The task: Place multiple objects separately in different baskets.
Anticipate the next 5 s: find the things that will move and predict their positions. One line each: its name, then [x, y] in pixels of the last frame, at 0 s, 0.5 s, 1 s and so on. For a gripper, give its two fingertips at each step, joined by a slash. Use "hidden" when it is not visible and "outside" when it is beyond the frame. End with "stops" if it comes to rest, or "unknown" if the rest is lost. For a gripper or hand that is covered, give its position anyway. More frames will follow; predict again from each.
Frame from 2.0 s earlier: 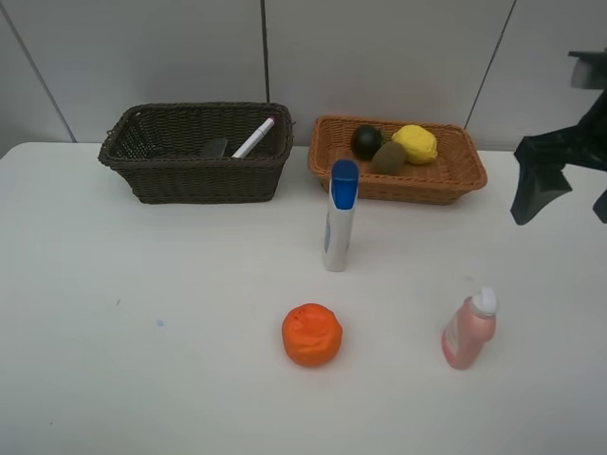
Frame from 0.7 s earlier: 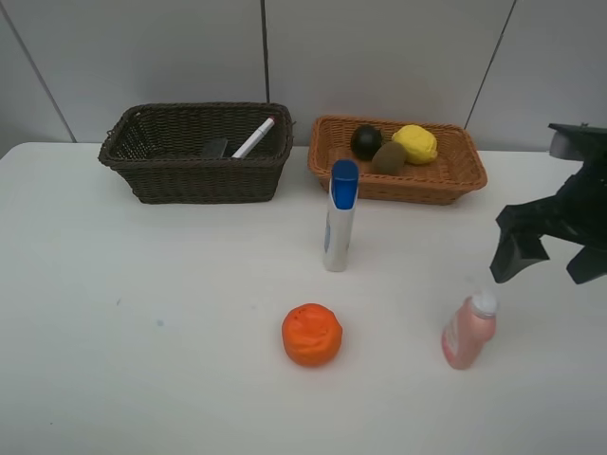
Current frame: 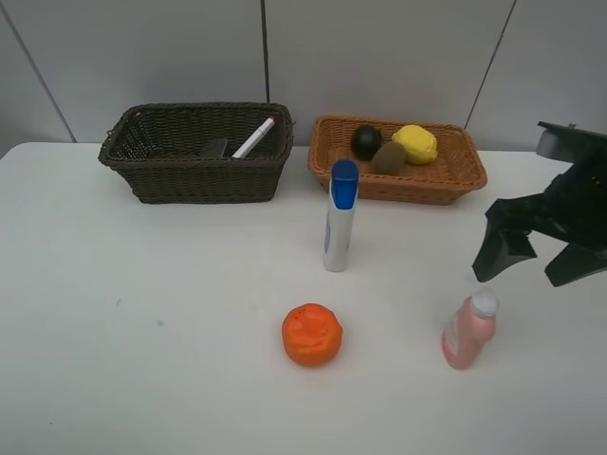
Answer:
pink bottle with white cap: [469, 330] [469, 330] [469, 330] [469, 330] [469, 330] [472, 331] [479, 336] [462, 293] [420, 198] [347, 116] [277, 123]
black robot gripper: [480, 281]/[554, 285] [460, 292]/[533, 291] [453, 307]/[524, 305] [446, 322]/[516, 320] [440, 335]/[509, 332] [442, 334]/[506, 329] [458, 333]/[506, 321] [442, 290]/[490, 278] [402, 194]/[450, 183] [330, 112]/[374, 104] [261, 92]/[306, 91]

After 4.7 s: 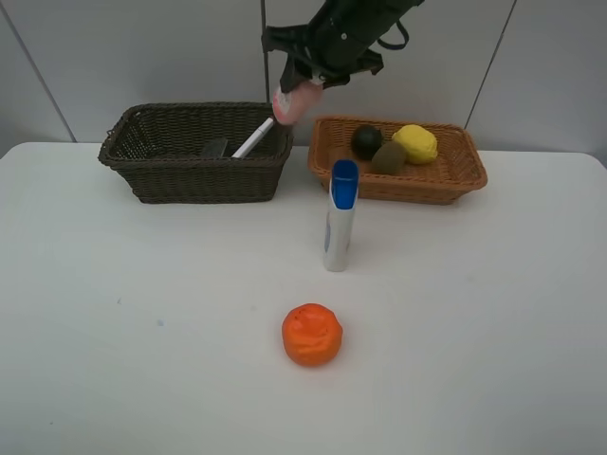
pink bottle with white cap: [300, 96] [264, 138] [244, 161] stops
white marker with red tip: [249, 142] [242, 146] [238, 151] stops
dark board eraser: [211, 155] [200, 156] [194, 156] stops
black robot gripper: [284, 92]/[323, 86] [249, 91]/[296, 94] [253, 105]/[306, 111] [280, 117]/[340, 120] [290, 124]/[354, 122] [308, 148]/[374, 143] [326, 172]/[393, 165] [327, 192]/[394, 185] [319, 205]/[386, 199] [314, 204]/[380, 199] [314, 208]/[380, 203]

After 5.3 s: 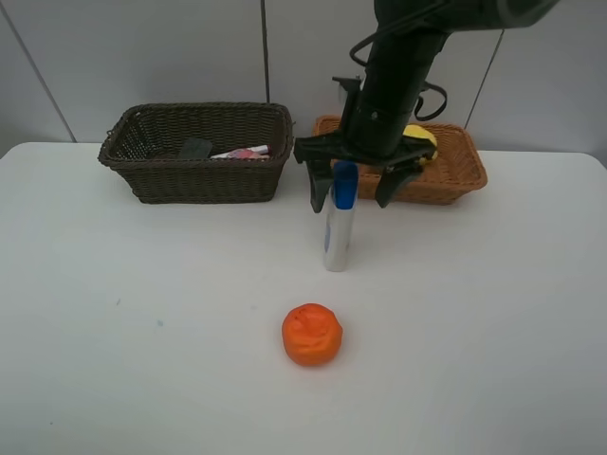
white bottle with blue cap: [340, 216] [340, 216] [345, 216] [334, 143] [257, 53] [226, 127] [191, 158] stops
dark board eraser: [193, 155] [193, 155] [193, 155] [193, 155] [192, 155] [174, 155] [147, 157] stops
black robot gripper: [316, 212]/[382, 207] [316, 227]/[378, 222] [336, 218]/[365, 214] [324, 143]/[355, 141] [252, 51]/[282, 55] [224, 90]/[264, 94] [217, 114]/[274, 117] [281, 186]/[341, 172] [297, 320]/[357, 283] [293, 338]/[354, 299] [290, 355]/[350, 316]

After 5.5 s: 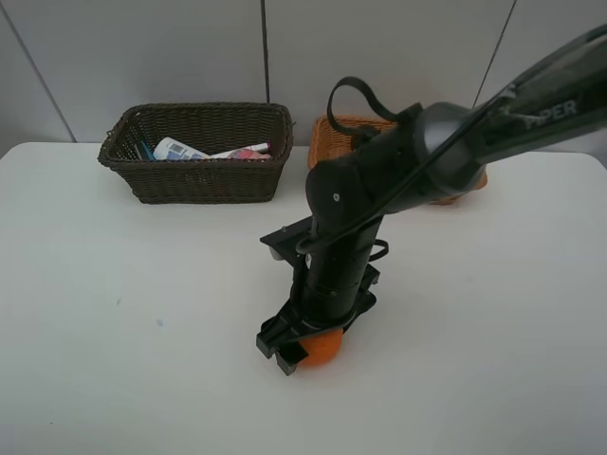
orange fruit: [312, 335] [311, 333] [312, 305] [320, 218] [416, 129] [436, 165] stops
black robot gripper: [287, 373]/[346, 332] [290, 369]/[341, 331] [290, 340]/[341, 302] [293, 250]/[346, 218] [391, 132]/[438, 125] [440, 144]/[496, 142] [519, 145]/[587, 150] outside outside outside outside

